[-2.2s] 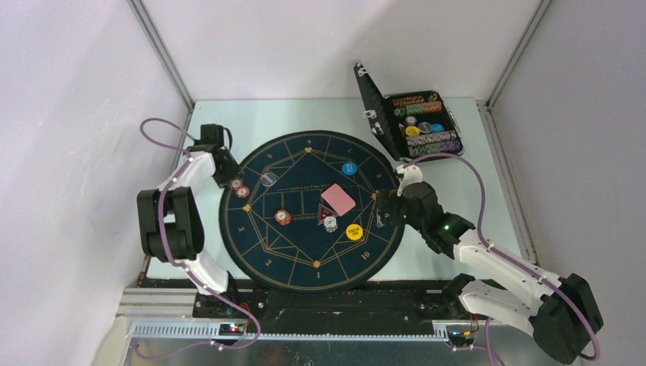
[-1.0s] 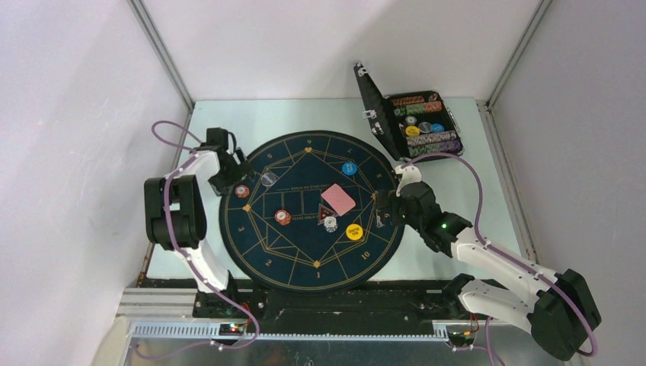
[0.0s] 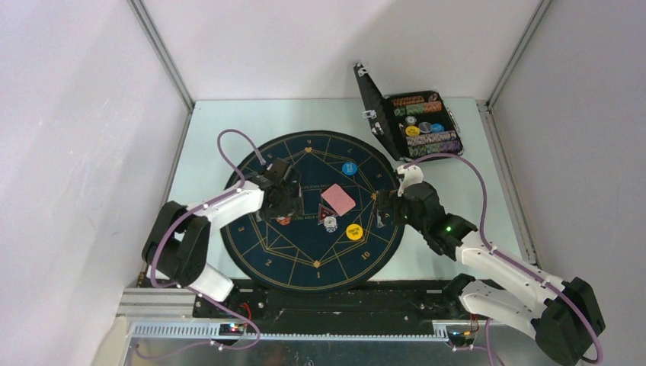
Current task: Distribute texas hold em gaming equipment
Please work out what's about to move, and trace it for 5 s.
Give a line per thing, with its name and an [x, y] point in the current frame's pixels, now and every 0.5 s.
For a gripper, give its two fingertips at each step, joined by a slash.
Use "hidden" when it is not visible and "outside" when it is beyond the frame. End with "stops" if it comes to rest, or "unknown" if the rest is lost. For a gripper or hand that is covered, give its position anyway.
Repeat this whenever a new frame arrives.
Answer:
left gripper: [268, 219]/[300, 215] [270, 219]/[298, 216] [268, 216]/[297, 211] [248, 220]/[265, 207] [239, 224]/[219, 195] [240, 223]/[219, 192] [243, 220]/[221, 190] [247, 215]/[223, 189] stops
right gripper: [381, 225]/[378, 194] [381, 225]/[378, 194] [378, 227]/[376, 196] [332, 230]/[320, 204] [281, 229]/[262, 206] [280, 228]/[266, 208] [280, 227]/[270, 210] [281, 226]/[274, 211] [282, 225]/[275, 211] [285, 217]/[277, 203] [305, 188]/[304, 177]

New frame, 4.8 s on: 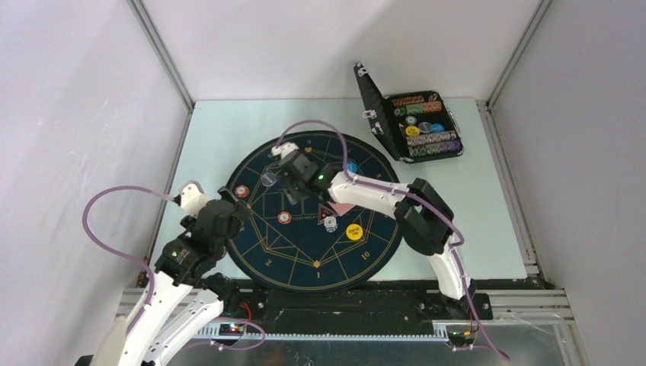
right gripper: [293, 202]/[286, 189] [332, 157]/[343, 152] [335, 155]/[347, 150] [338, 153]/[351, 149] [333, 152]/[354, 147] [316, 165]/[337, 156] [281, 208]/[300, 197] [274, 225]/[290, 214] [278, 226]/[290, 216] [281, 226]/[292, 216] [286, 224]/[297, 214]

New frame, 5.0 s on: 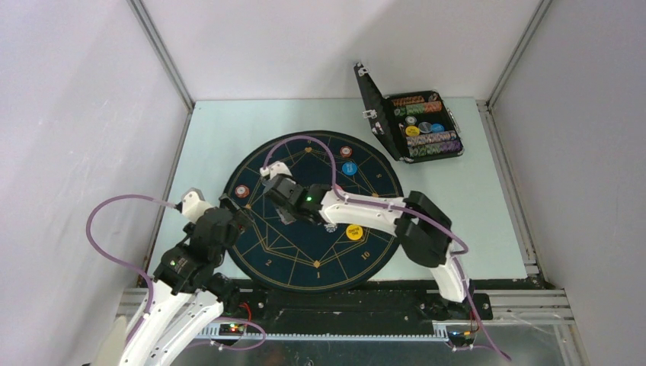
red poker chip stack: hidden hidden [288, 217] [288, 217] [288, 217] hidden hidden hidden hidden hidden [388, 210]
right gripper: [287, 223]/[298, 213] [340, 217]/[354, 210] [360, 214]/[376, 208] [325, 219]/[343, 211] [291, 223]/[310, 214] [277, 227]/[296, 217] [280, 231]/[297, 219] [282, 228]/[295, 217] [287, 227]/[299, 217] [311, 212]/[324, 205] [378, 210]/[394, 206]

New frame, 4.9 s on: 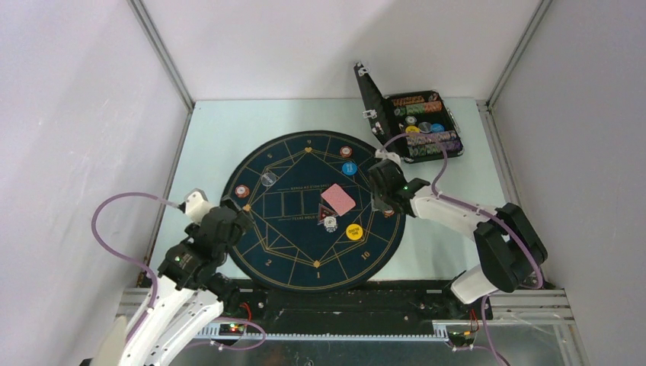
left gripper: [251, 220]/[228, 198] [253, 219]/[231, 196] [253, 218]/[232, 196] [253, 218]/[232, 196] [256, 218]/[235, 193] [260, 216]/[237, 190] stops
right gripper: [378, 210]/[394, 206] [380, 210]/[394, 206] [377, 210]/[396, 206] [363, 206]/[380, 199] [329, 201]/[347, 191] [323, 201]/[339, 190] [327, 203]/[340, 192] [329, 204]/[341, 193] [329, 205]/[344, 194] [330, 207]/[346, 196] [333, 209]/[349, 198]

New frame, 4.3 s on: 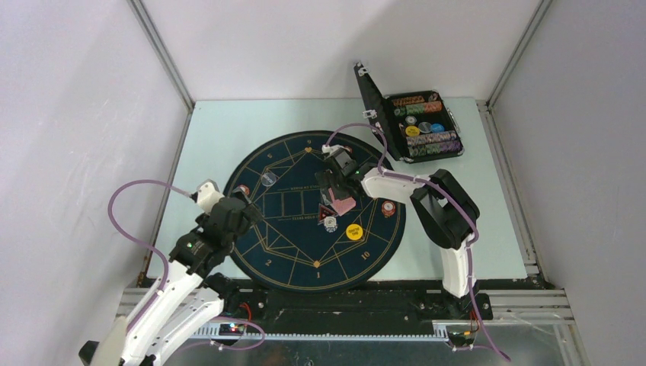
red-backed deck of cards: [339, 200] [343, 204] [346, 207] [349, 210] [351, 210] [349, 211] [345, 213] [340, 214] [339, 215] stops
left gripper: [261, 215]/[239, 189] [261, 215]/[239, 189] [261, 215]/[239, 189] [262, 215]/[240, 189] [271, 214]/[250, 187] [289, 214]/[284, 192] [307, 217]/[312, 198] [318, 220]/[318, 201] [325, 221]/[323, 205] [330, 221]/[328, 208] [330, 224]/[328, 211]
right gripper: [329, 206]/[345, 195] [332, 208]/[348, 198] [335, 211]/[350, 200] [337, 213]/[352, 202] [339, 212]/[353, 201] [337, 213]/[350, 203] [333, 215]/[345, 206] [329, 215]/[340, 207] stops

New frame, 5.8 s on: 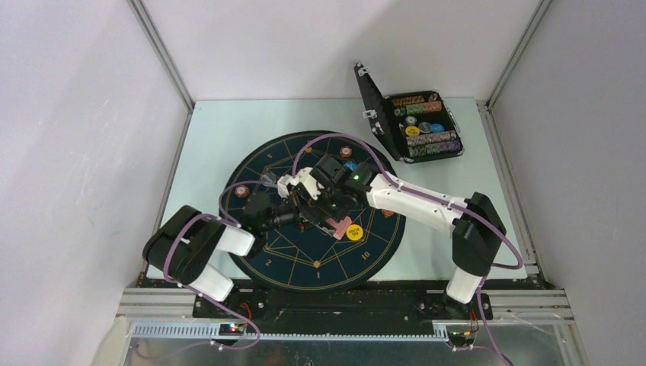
red-backed deck of cards: [339, 224] [340, 225] [340, 225] [343, 226] [343, 230] [343, 230] [342, 232] [342, 233] [343, 235] [350, 236] [352, 237]
right gripper: [330, 230]/[340, 219] [332, 232]/[341, 221] [332, 232]/[341, 221] [335, 233]/[344, 223] [335, 237]/[342, 227] [335, 237]/[342, 227] [335, 239]/[342, 228] [335, 240]/[342, 229] [336, 242]/[342, 232] [340, 242]/[347, 232] [341, 242]/[348, 232]

